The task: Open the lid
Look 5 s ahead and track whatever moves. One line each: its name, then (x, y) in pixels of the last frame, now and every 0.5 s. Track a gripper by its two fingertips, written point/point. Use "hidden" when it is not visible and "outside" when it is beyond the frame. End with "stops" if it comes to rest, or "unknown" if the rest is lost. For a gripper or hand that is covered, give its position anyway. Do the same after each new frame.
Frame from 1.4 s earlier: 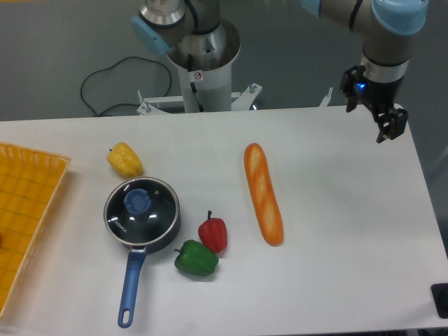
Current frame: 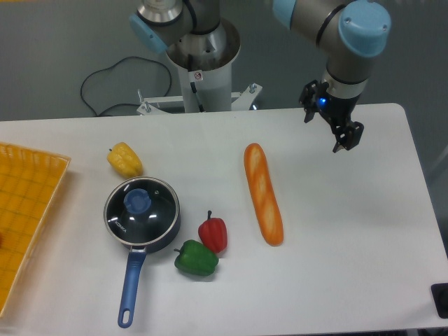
gripper: (336, 148)/(309, 120) (315, 154)/(286, 128) (282, 167)/(251, 142) (242, 187)/(218, 159) (230, 192)/(207, 163) (213, 195)/(193, 165) (182, 207)/(165, 174) (168, 215)/(151, 183) (156, 216)/(139, 185) (150, 218)/(134, 187) (147, 220)/(130, 189)

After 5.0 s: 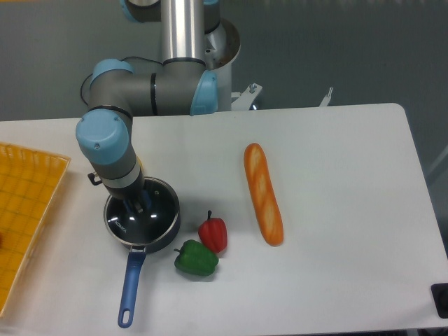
glass lid with blue knob: (141, 211) (141, 211) (141, 211) (141, 211) (141, 211) (141, 210) (142, 211) (153, 214) (178, 214) (208, 207) (240, 199)
gripper: (147, 220)/(130, 189) (146, 219)/(130, 188) (146, 218)/(130, 187) (149, 217)/(133, 187) (149, 216)/(134, 189) (148, 214)/(136, 192) (147, 214)/(137, 194) (155, 216)/(144, 196) (185, 217)/(172, 196) (212, 212)/(199, 191) (251, 199)/(238, 178)

